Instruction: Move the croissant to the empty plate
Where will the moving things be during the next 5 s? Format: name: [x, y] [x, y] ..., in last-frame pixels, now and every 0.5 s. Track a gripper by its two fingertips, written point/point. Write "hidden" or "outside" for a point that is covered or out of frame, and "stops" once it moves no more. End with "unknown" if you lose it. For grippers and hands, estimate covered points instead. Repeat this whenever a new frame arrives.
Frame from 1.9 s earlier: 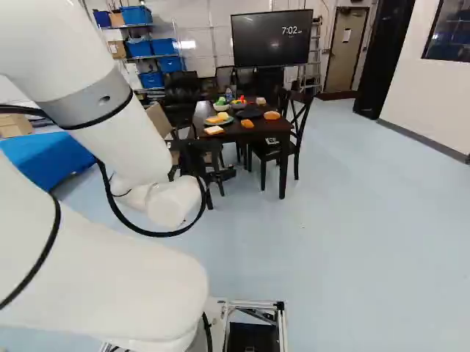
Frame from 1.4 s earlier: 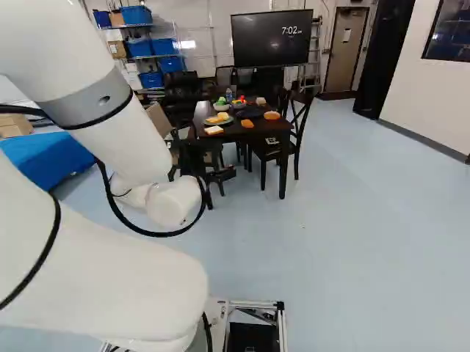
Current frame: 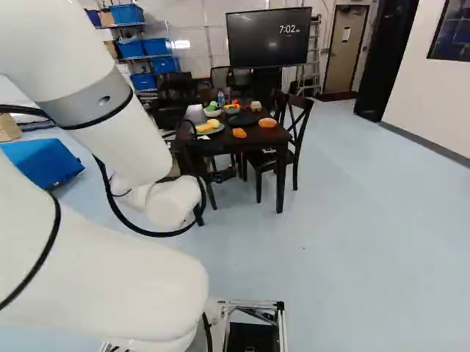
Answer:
golden croissant: [239, 133] [244, 139] [248, 146] [252, 154] [255, 166] [255, 171] [254, 172] stops
black gripper with orange tips: [198, 175]/[234, 170] [198, 175]/[234, 170] [198, 175]/[234, 170] [198, 175]/[234, 170] [198, 175]/[234, 170] [200, 174]/[237, 169] [204, 172]/[241, 169] [208, 171]/[244, 169] [212, 167]/[249, 165] [217, 161]/[253, 159] [222, 158]/[258, 154]

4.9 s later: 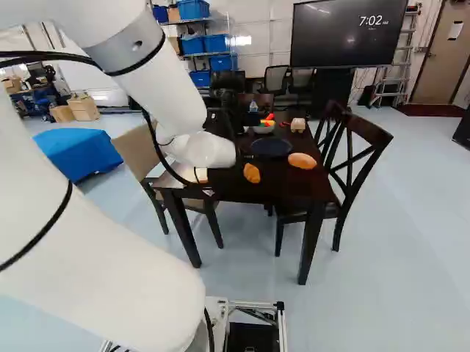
black gripper with orange tips: [221, 157]/[257, 154] [226, 161]/[261, 156] [231, 164]/[266, 158] [234, 172]/[268, 158] [233, 172]/[268, 161] [235, 172]/[269, 164] [236, 173]/[270, 167] [237, 176]/[269, 171] [239, 175]/[269, 170] [242, 175]/[266, 172] [244, 176]/[265, 172]

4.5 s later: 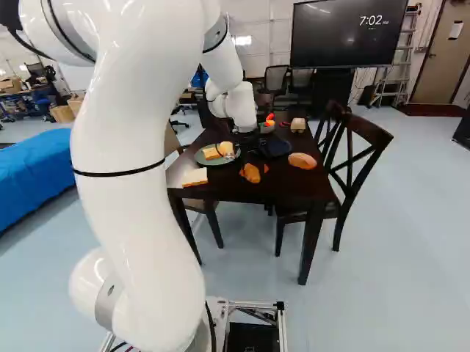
golden croissant: [252, 173] [253, 173] [254, 172] [256, 167] [259, 158] [263, 149] [266, 143] [268, 141] [268, 144] stops
black gripper with orange tips: [242, 175]/[266, 172] [244, 176]/[265, 172] [246, 175]/[264, 172] [247, 169]/[265, 166] [251, 160]/[269, 157] [255, 150]/[272, 148] [258, 144]/[275, 143] [261, 142]/[277, 141] [261, 146]/[276, 144] [260, 149]/[276, 147] [256, 147]/[279, 146]

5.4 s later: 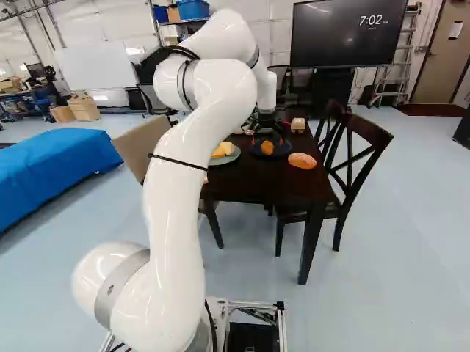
black gripper with orange tips: [253, 144]/[281, 144] [250, 142]/[280, 141] [247, 139]/[278, 139] [243, 136]/[276, 136] [241, 134]/[275, 135] [240, 136]/[274, 136] [238, 139]/[272, 139] [233, 143]/[267, 143] [225, 147]/[260, 147] [216, 151]/[252, 151] [207, 157]/[243, 156]

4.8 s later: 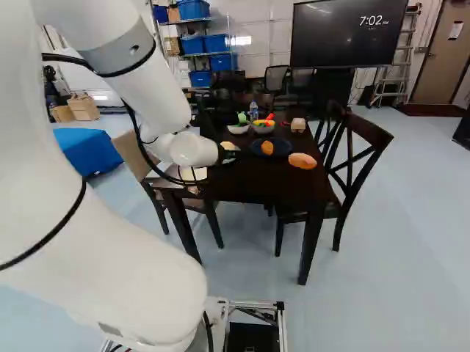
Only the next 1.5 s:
black gripper with orange tips: [210, 154]/[247, 153] [203, 162]/[240, 159] [200, 169]/[236, 165] [198, 172]/[235, 168]

